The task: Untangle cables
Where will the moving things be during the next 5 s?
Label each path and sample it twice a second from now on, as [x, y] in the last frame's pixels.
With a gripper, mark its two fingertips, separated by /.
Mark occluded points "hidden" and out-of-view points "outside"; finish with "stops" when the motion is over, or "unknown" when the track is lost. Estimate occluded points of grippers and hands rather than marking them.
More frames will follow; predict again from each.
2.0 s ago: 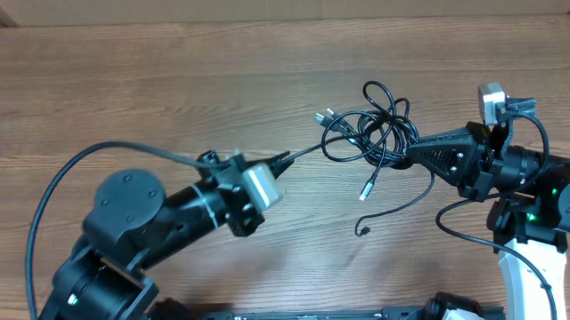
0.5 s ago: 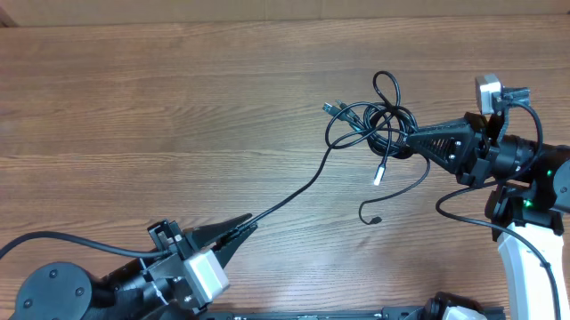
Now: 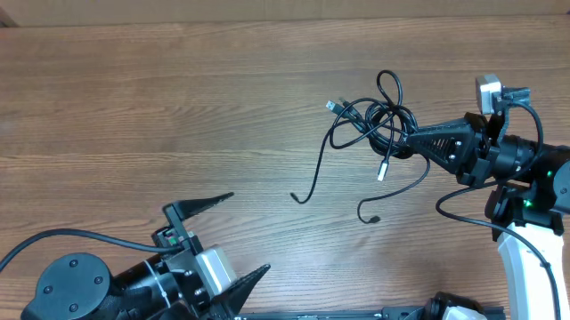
tangled black cable bundle: [379, 136] [362, 144] [342, 164] [322, 184] [304, 202] [298, 210] [292, 219] [288, 225] stops
robot's left gripper: [235, 199]/[268, 264] [240, 165]/[281, 234] [280, 112]/[322, 169] [284, 136]/[312, 200] [281, 145]/[305, 208] [294, 182]/[301, 227] [300, 199]/[303, 228] [302, 205]/[304, 228] [304, 209]/[305, 227] [304, 210]/[306, 230] [292, 188]/[298, 230]
robot's right gripper: [409, 134]/[409, 134] [393, 143]/[393, 143] [346, 182]/[346, 182] [340, 189]/[340, 189] [326, 203]/[326, 203] [317, 217]/[317, 217] [316, 218]/[316, 218] [313, 225]/[313, 225] stops

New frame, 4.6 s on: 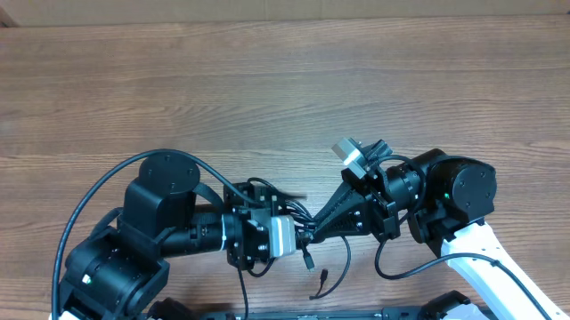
tangled black cable bundle: [286, 228] [286, 227] [286, 227] [287, 227] [284, 221] [282, 209] [279, 190] [278, 177] [285, 171] [304, 169] [323, 167]
robot's left gripper: [304, 202]/[307, 236] [291, 189]/[297, 229] [296, 189]/[300, 228] [306, 205]/[307, 219] [305, 208]/[305, 209] [278, 175]/[278, 175] [273, 162]/[274, 163] [267, 148]/[267, 148] [278, 133]/[278, 134] [294, 123]/[294, 123] [327, 136]/[328, 136]
robot's right gripper: [312, 228]/[312, 228] [311, 229]/[311, 229] [311, 229]/[311, 229] [311, 227]/[311, 227] [318, 238]/[306, 218] [327, 226]/[307, 189] [351, 181]/[339, 153] [358, 156]/[351, 142] [361, 168]/[351, 147] [357, 175]/[346, 155] [349, 175]/[341, 162]

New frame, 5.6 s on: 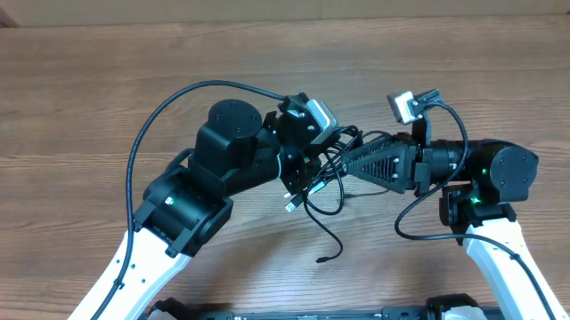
tangled black cable bundle: [330, 165] [327, 156] [330, 154] [332, 154] [333, 154] [335, 154] [331, 154] [323, 160] [315, 160] [319, 142] [311, 142]
robot's left gripper: [336, 135]/[336, 135] [333, 129]/[333, 129] [338, 128]/[339, 128] [340, 129]/[341, 129] [345, 127]/[345, 128] [346, 128]/[346, 128] [335, 124]/[335, 124] [309, 132]/[309, 132] [303, 139]/[303, 139] [317, 117]/[318, 117] [289, 117]/[289, 117]
robot's right gripper: [347, 164]/[343, 157] [346, 147]/[342, 142] [346, 140]/[344, 136] [346, 142]/[344, 138] [346, 141]/[344, 138] [345, 140]/[345, 140] [345, 140]/[345, 140] [369, 128]/[369, 128] [413, 112]/[413, 112] [407, 124]/[397, 126] [368, 118]/[364, 138]

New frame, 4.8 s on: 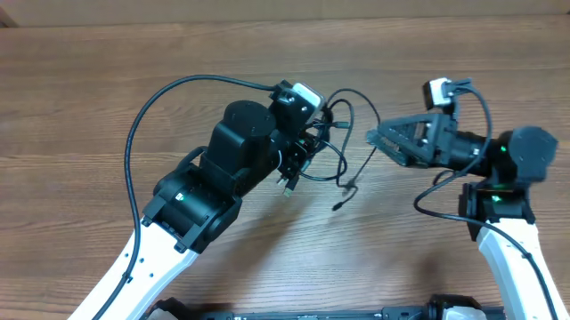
tangled black cable bundle: [317, 142] [301, 143] [298, 146] [314, 151] [325, 155] [320, 154] [312, 153] [304, 151] [296, 155] [290, 175] [293, 184]
robot's left gripper: [306, 116]/[306, 116] [280, 115]/[280, 115] [282, 119]/[282, 119] [317, 131]/[318, 131] [323, 134]/[324, 134] [306, 137]/[306, 138] [297, 131]/[297, 131] [287, 131]/[287, 131] [276, 136]/[276, 136] [269, 160]/[269, 160] [276, 162]/[276, 162]
robot's right gripper: [377, 126]/[367, 134] [363, 126]/[373, 145] [337, 139]/[367, 142] [335, 145]/[372, 148] [370, 150]/[414, 162] [405, 142]/[450, 163] [397, 152]/[441, 169] [352, 173]/[392, 174] [344, 178]/[380, 178] [342, 182]/[377, 182] [334, 173]/[366, 169]

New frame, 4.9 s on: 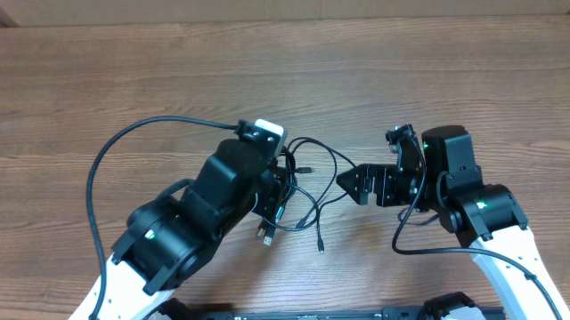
tangled black cable bundle: [289, 182] [310, 191] [322, 185] [322, 184] [321, 184] [313, 173] [306, 162] [311, 169] [317, 177] [326, 170] [326, 167]
robot's left gripper: [273, 163]/[273, 163] [307, 166]/[307, 166] [322, 163]/[322, 164] [317, 161]/[317, 161] [314, 159]/[314, 160] [296, 143]/[297, 143] [296, 143]/[297, 143] [299, 150]/[299, 150] [311, 156]/[312, 156] [325, 152]/[326, 153] [319, 149]/[319, 149]
robot's right gripper: [339, 179]/[373, 178] [324, 172]/[347, 160] [324, 172]/[331, 160] [325, 170]/[328, 166] [325, 172]/[328, 164] [323, 180]/[334, 157] [325, 176]/[332, 160] [331, 171]/[339, 157] [338, 167]/[345, 155] [338, 168]/[345, 156] [353, 169]/[363, 155]

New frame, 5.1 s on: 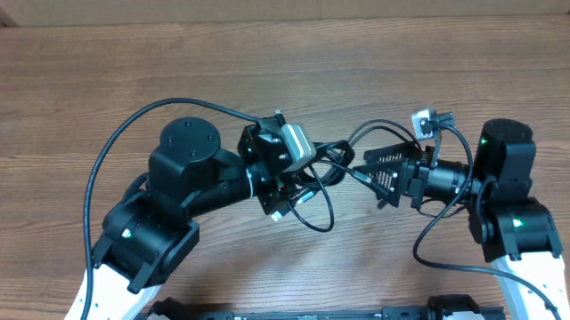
tangled black cable bundle: [329, 168] [335, 176] [335, 180] [334, 185] [333, 190] [335, 191] [344, 183] [348, 186] [352, 189] [356, 191] [360, 187]
robot's left gripper: [323, 151]/[324, 152] [337, 161]/[337, 161] [341, 168]/[341, 169] [342, 181]/[342, 181] [342, 194]/[342, 194] [345, 198]/[345, 198] [358, 184]/[358, 184] [367, 203]/[367, 203] [366, 209]/[366, 209] [366, 205]/[366, 206] [366, 200]/[366, 200]
robot's right gripper: [354, 171]/[364, 156] [355, 174]/[364, 158] [356, 173]/[364, 159] [355, 175]/[364, 161] [356, 175]/[365, 161] [356, 174]/[365, 160] [357, 170]/[367, 157] [357, 171]/[367, 158] [357, 171]/[367, 160] [361, 169]/[379, 165] [367, 167]/[392, 169]

